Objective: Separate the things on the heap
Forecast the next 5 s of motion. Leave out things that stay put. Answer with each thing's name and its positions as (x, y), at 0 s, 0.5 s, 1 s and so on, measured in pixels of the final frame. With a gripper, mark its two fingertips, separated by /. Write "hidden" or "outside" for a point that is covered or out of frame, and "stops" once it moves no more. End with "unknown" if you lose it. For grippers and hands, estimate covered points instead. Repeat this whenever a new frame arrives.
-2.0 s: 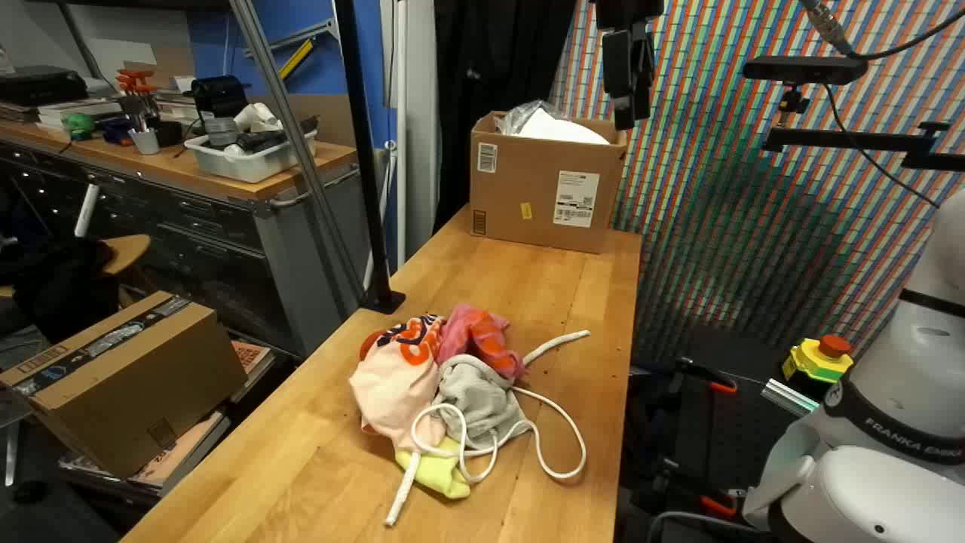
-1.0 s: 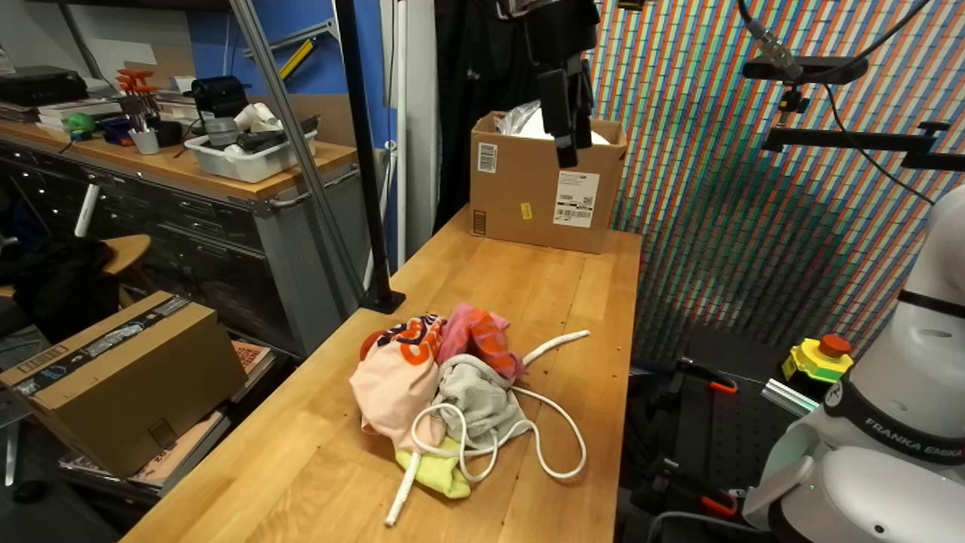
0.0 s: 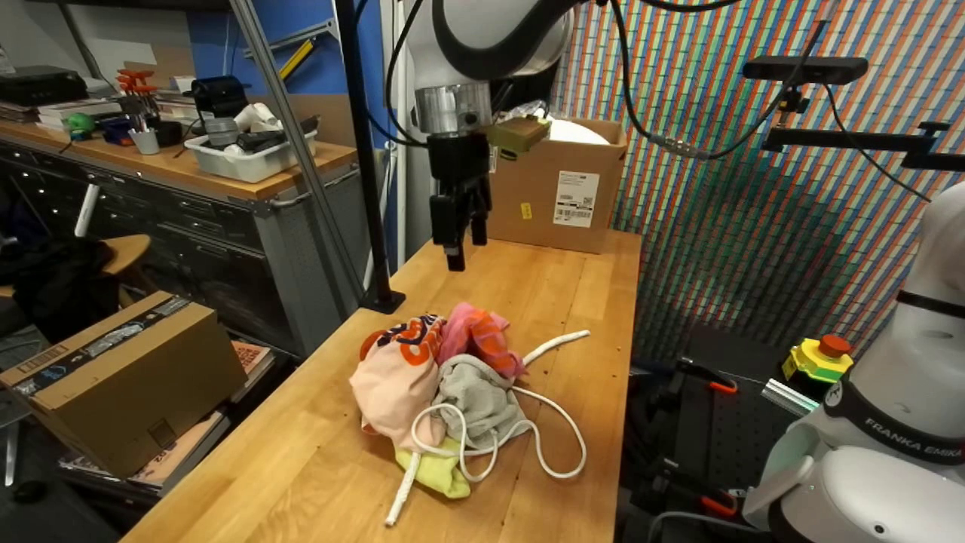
peach printed shirt: (397, 380) (397, 380) (397, 380) (397, 381) (398, 383) (398, 380) (398, 361) (404, 299) (433, 216) (454, 168) (473, 155)
pink shirt with orange print: (478, 341) (478, 341) (478, 341) (478, 341) (478, 341) (478, 341) (476, 339) (471, 331) (465, 319) (466, 335) (466, 335)
gripper: (481, 242)/(461, 267) (453, 293)/(442, 326) (418, 324)/(408, 361) (414, 338)/(405, 378) (421, 348)/(416, 387) (418, 360)/(415, 376) (411, 335)/(410, 341) (414, 238)/(410, 243) (435, 155)/(430, 158) (465, 103)/(460, 104) (485, 90)/(479, 91)

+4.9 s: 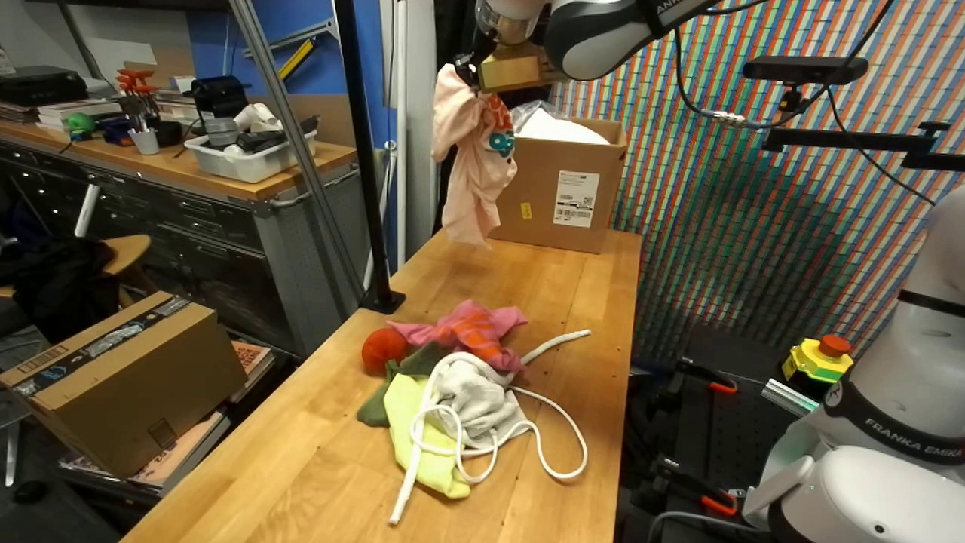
peach printed shirt: (472, 154) (476, 164) (482, 165) (496, 208) (490, 244) stops
gripper: (483, 90)/(478, 91) (483, 101)/(478, 102) (489, 96)/(484, 97) (507, 99)/(486, 101) (488, 124)/(447, 132) (470, 178)/(426, 195) (483, 246)/(445, 278) (507, 272)/(484, 313) (485, 308)/(460, 352) (453, 301)/(424, 337) (454, 297)/(425, 325)

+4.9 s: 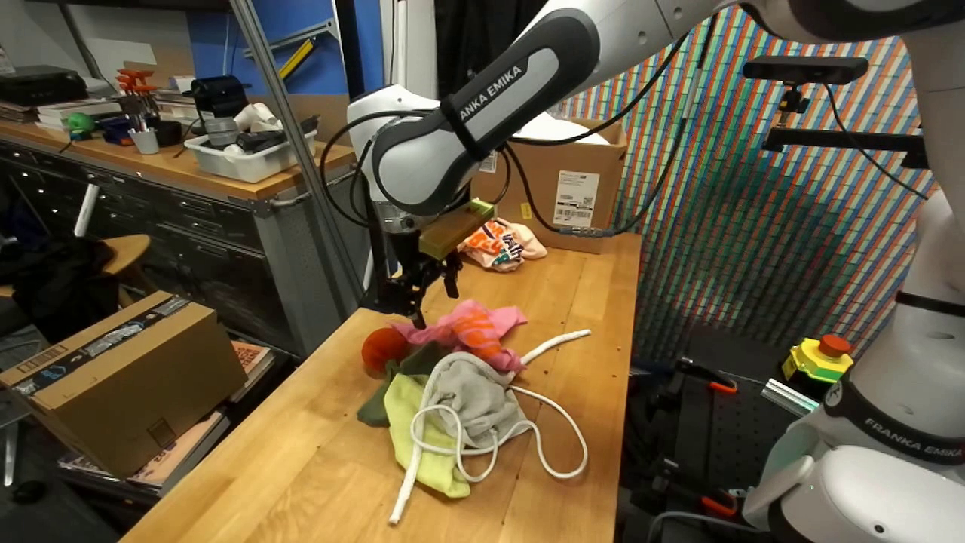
pink shirt with orange print: (466, 335) (466, 335) (466, 335) (466, 335) (465, 335) (464, 336) (439, 331) (413, 325) (368, 338) (325, 376) (283, 411)
gripper: (453, 296)/(424, 326) (462, 303)/(432, 329) (470, 308)/(441, 333) (476, 314)/(447, 339) (477, 328)/(460, 342) (473, 333)/(471, 335) (463, 324)/(461, 326) (440, 301)/(438, 303) (387, 303)/(385, 306) (349, 331)/(346, 334) (322, 366)/(319, 369)

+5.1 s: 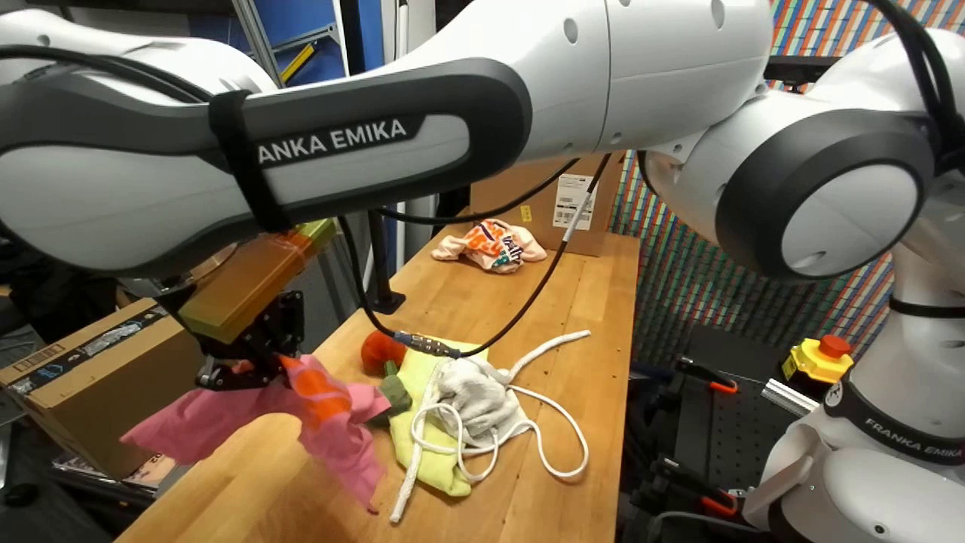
pink shirt with orange print: (271, 421) (171, 453) (142, 459) (163, 470) (210, 501) stops
gripper: (304, 376)/(301, 380) (223, 410)/(218, 413) (185, 431)/(179, 434) (210, 441)/(202, 445) (271, 423)/(226, 455) (325, 360)/(263, 406) (351, 327)/(295, 362) (371, 322)/(314, 352) (388, 335)/(330, 362) (440, 312)/(395, 336) (488, 308)/(457, 330)

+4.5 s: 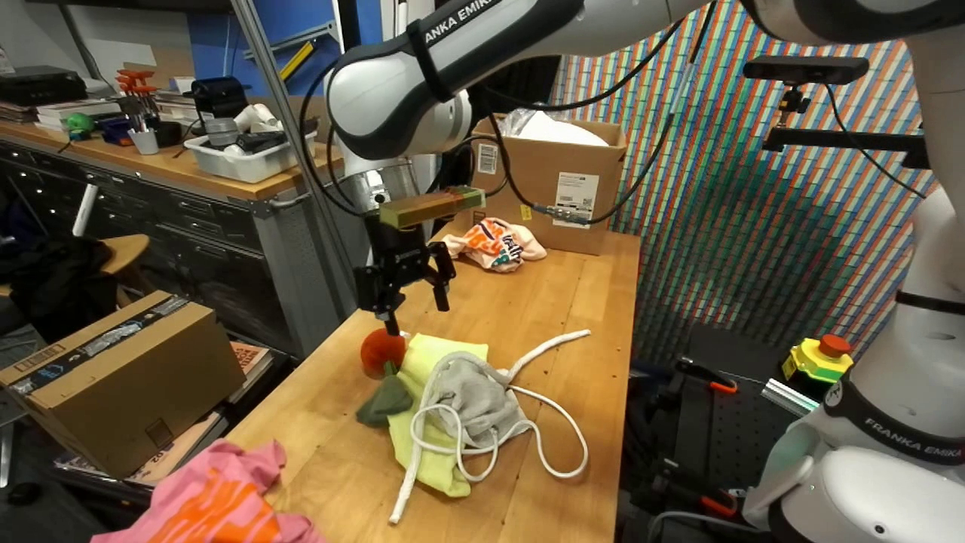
gripper: (444, 310)/(399, 334) (489, 310)/(459, 332) (489, 323)/(467, 350) (483, 329)/(466, 358) (481, 334)/(467, 364) (480, 334)/(468, 364) (480, 341)/(471, 363) (476, 341)/(475, 345) (486, 304)/(484, 307) (489, 309)/(487, 311) (493, 332)/(481, 349)

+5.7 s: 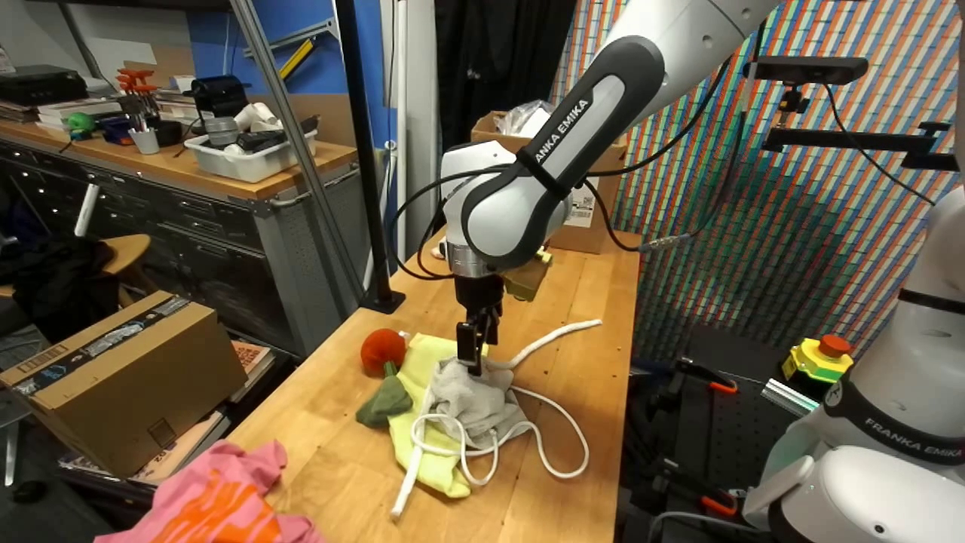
light grey cloth: (477, 403) (477, 403) (477, 403) (478, 398) (479, 393) (480, 387) (482, 350) (488, 311) (509, 275) (542, 259) (565, 250)
gripper: (492, 344)/(477, 373) (496, 356)/(487, 385) (491, 365)/(483, 396) (480, 374)/(470, 406) (481, 386)/(477, 400) (487, 352)/(486, 354) (491, 302)/(489, 303) (503, 258)/(501, 259) (532, 232)/(529, 233) (561, 220)/(559, 221) (591, 212)/(588, 213)

